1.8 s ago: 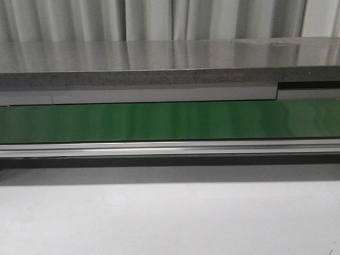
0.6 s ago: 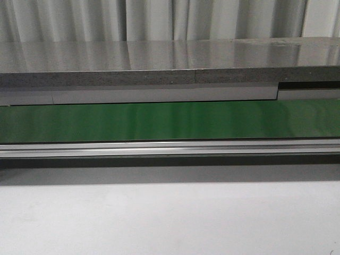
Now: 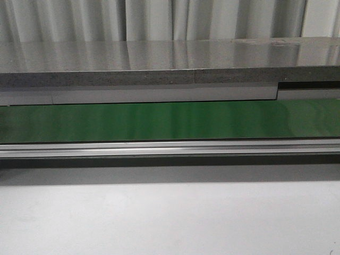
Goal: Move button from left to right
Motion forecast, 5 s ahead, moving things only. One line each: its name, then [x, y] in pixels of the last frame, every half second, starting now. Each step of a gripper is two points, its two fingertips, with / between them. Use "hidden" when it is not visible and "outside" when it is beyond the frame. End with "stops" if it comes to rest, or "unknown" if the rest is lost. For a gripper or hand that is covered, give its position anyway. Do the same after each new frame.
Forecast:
yellow-capped black push button: hidden hidden hidden [4, 112] [19, 115] [41, 115] [64, 115] [86, 115] [107, 114] [129, 114] [149, 113]

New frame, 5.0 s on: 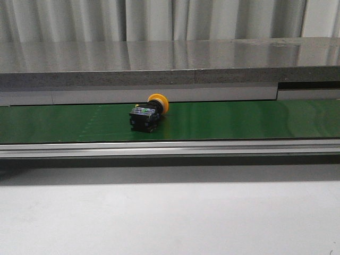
yellow-capped black push button: [149, 113] [171, 113] [193, 112] [214, 111] [233, 111] [252, 111] [259, 111] [294, 62] hidden hidden hidden
robot's right gripper: outside outside outside [318, 38]/outside [253, 65]/[290, 75] [241, 96]/[276, 104] [247, 110]/[270, 114] [275, 63]/[297, 65] outside outside outside

